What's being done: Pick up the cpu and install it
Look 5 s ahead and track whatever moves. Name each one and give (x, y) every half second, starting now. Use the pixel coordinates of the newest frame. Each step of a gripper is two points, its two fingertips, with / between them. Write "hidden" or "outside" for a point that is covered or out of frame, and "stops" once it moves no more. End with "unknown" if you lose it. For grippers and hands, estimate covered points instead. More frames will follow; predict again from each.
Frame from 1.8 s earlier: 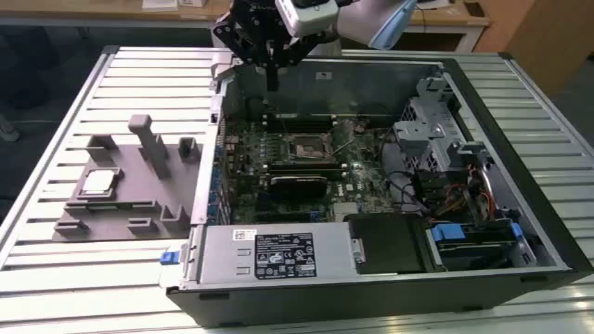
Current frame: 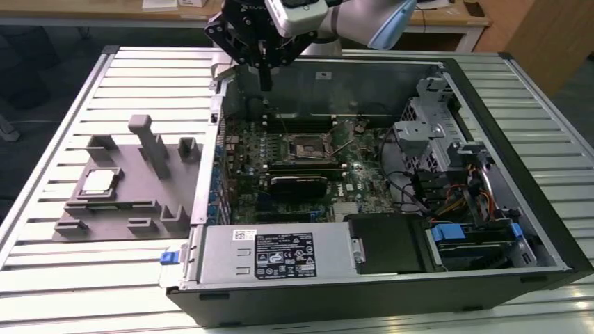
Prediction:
gripper: (267, 87)/(267, 87) (264, 87)/(264, 87) (261, 87)/(261, 87) (257, 87)/(257, 87) (254, 87)/(253, 87) (250, 87)/(249, 87) (246, 87)/(245, 87) (241, 87)/(241, 87) (236, 87)/(236, 87) (232, 87)/(231, 87) (227, 87)/(226, 87)

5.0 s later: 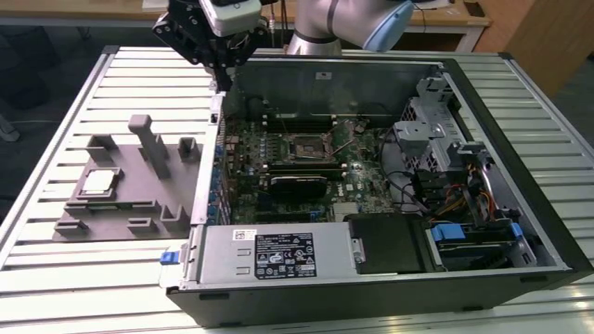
gripper: (227, 87)/(226, 87) (222, 87)/(222, 87) (217, 87)/(217, 87) (212, 87)/(212, 87) (208, 87)/(207, 87) (203, 87)/(203, 87) (198, 87)/(198, 87) (194, 87)/(193, 87) (188, 87)/(188, 87) (183, 87)/(183, 87) (178, 87)/(178, 87)

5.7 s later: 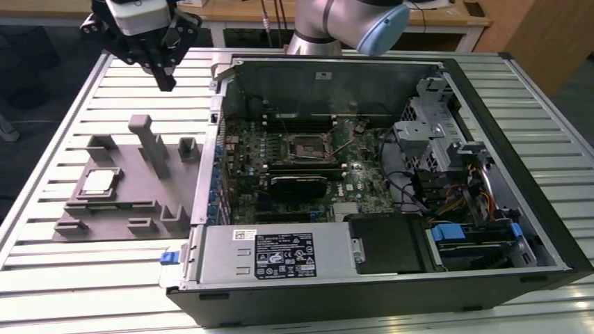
gripper: (170, 87)/(170, 87) (164, 87)/(164, 87) (158, 87)/(158, 87) (152, 87)/(151, 87) (145, 87)/(144, 87) (138, 87)/(137, 87) (131, 88)/(131, 88) (126, 89)/(126, 89) (123, 91)/(122, 91) (121, 94)/(120, 94) (119, 97)/(118, 97)

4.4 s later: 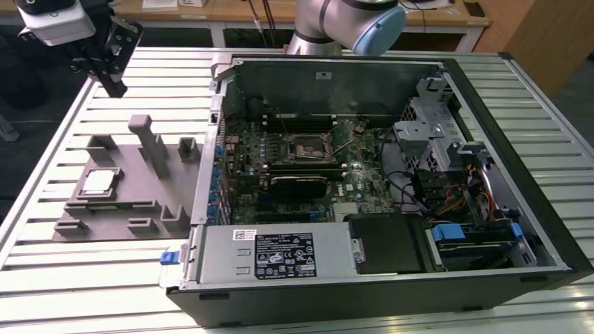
gripper: (121, 93)/(121, 93) (119, 97)/(119, 97) (117, 100)/(117, 100) (115, 102)/(115, 102) (112, 105)/(112, 105) (109, 107)/(109, 107) (107, 109)/(106, 109) (104, 111)/(103, 111) (101, 114)/(101, 114) (99, 116)/(98, 116) (97, 118)/(97, 118)

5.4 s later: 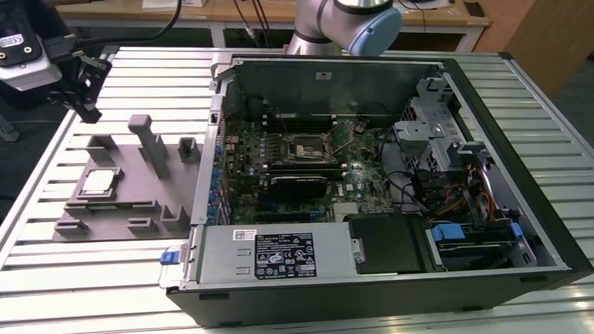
gripper: (96, 119)/(96, 119) (95, 120)/(95, 120) (94, 122)/(94, 122) (93, 124)/(93, 124) (93, 126)/(92, 126) (92, 128)/(92, 128) stops

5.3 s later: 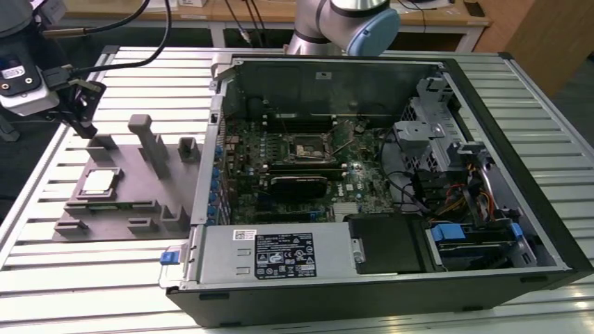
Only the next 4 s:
gripper: (92, 134)/(92, 134) (93, 137)/(93, 137) (92, 139)/(92, 139) (91, 140)/(90, 140) (89, 142)/(89, 142) (89, 144)/(89, 144) (89, 146)/(89, 146) stops

